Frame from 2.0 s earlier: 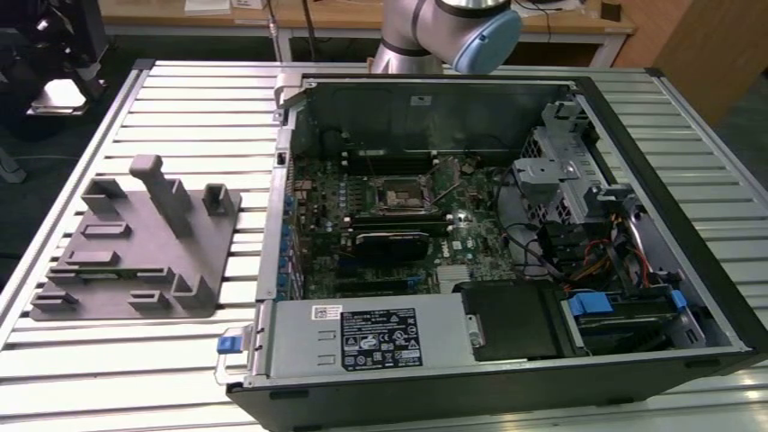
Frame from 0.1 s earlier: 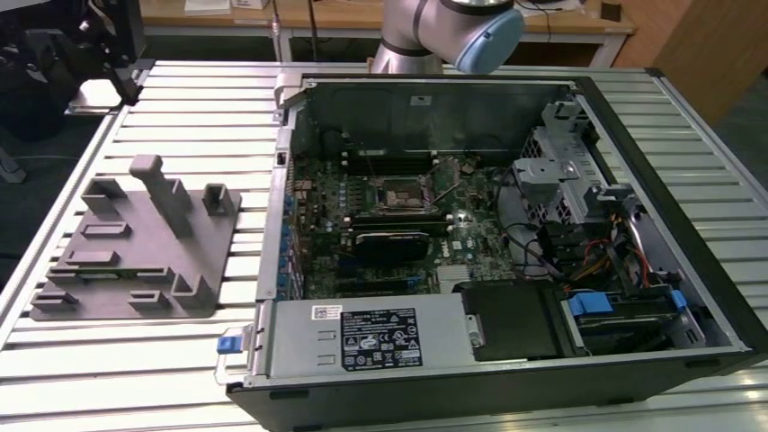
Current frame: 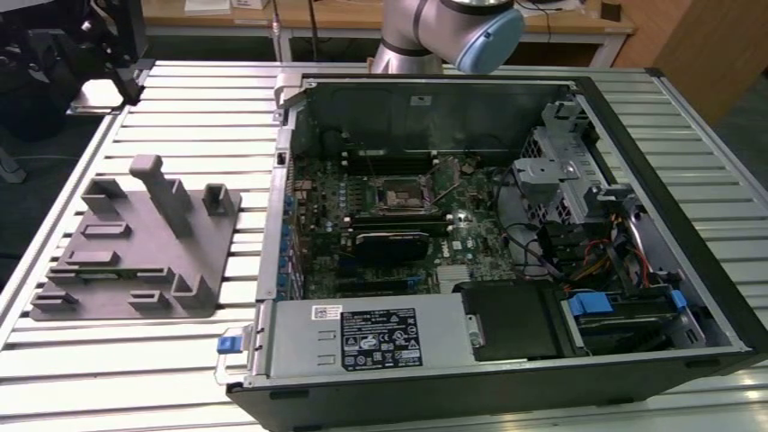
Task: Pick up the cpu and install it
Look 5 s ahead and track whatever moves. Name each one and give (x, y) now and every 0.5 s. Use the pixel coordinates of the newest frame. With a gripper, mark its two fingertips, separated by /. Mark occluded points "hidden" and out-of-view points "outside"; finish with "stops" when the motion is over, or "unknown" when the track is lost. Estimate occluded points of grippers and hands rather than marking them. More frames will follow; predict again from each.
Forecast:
square silver CPU: (97, 96) (107, 96) (116, 96) (125, 95) (133, 95) (141, 95) (148, 95) (155, 95) (162, 95) (168, 95) (175, 95)
gripper: (132, 98)/(83, 99) (140, 98)/(91, 99) (149, 98)/(100, 99) (156, 98)/(108, 99) (164, 98)/(116, 99) (171, 98)/(123, 99) (178, 98)/(130, 99) (184, 98)/(136, 99) (191, 98)/(143, 99) (198, 98)/(150, 99) (204, 98)/(156, 99)

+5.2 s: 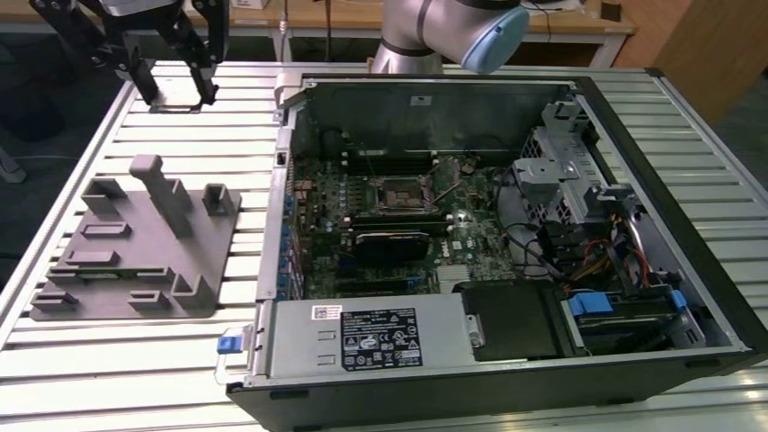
square silver CPU: (178, 95) (187, 95) (196, 95) (205, 95) (215, 95) (226, 95) (239, 94) (249, 94) (259, 94) (269, 94) (279, 94)
gripper: (207, 98)/(159, 99) (215, 98)/(167, 99) (223, 98)/(175, 99) (233, 98)/(185, 99) (243, 98)/(196, 99) (254, 98)/(207, 99) (265, 98)/(218, 99) (274, 98)/(228, 99) (285, 98)/(238, 99) (295, 98)/(248, 99) (304, 98)/(258, 99)

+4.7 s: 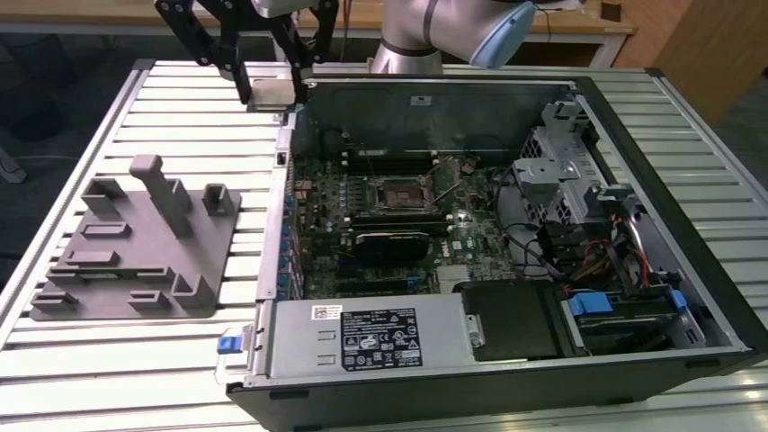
square silver CPU: (272, 94) (284, 94) (292, 94) (304, 93) (318, 93) (337, 92) (354, 94) (366, 97) (372, 101) (379, 106) (387, 110)
gripper: (299, 98)/(252, 99) (308, 98)/(262, 99) (318, 98)/(272, 99) (329, 98)/(283, 99) (343, 98)/(297, 98) (359, 97)/(314, 98) (378, 98)/(333, 99) (388, 102)/(345, 103) (393, 106)/(351, 107) (399, 110)/(358, 110) (405, 114)/(365, 115)

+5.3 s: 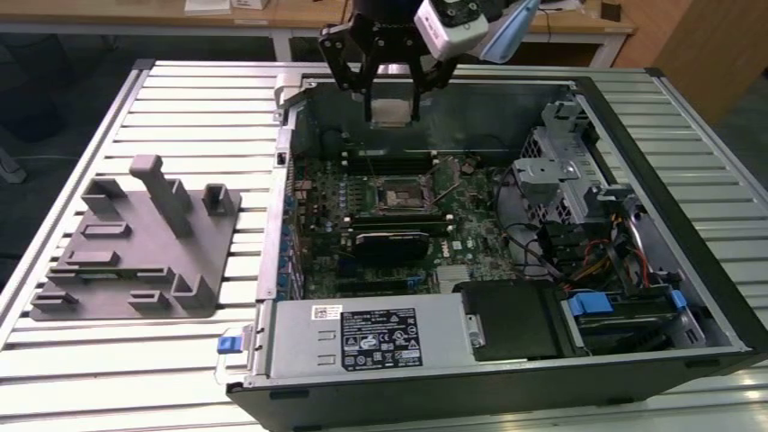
square silver CPU: (391, 113) (396, 115) (400, 118) (400, 121) (400, 124) (400, 128) (400, 133) (399, 139) (398, 144) (398, 149) (398, 155)
gripper: (409, 116)/(370, 117) (415, 119)/(376, 120) (419, 122)/(382, 123) (419, 124)/(382, 125) (418, 127)/(382, 128) (417, 132)/(381, 132) (416, 137)/(381, 138) (415, 142)/(380, 143) (414, 147)/(380, 148) (414, 152)/(380, 153) (413, 157)/(380, 158)

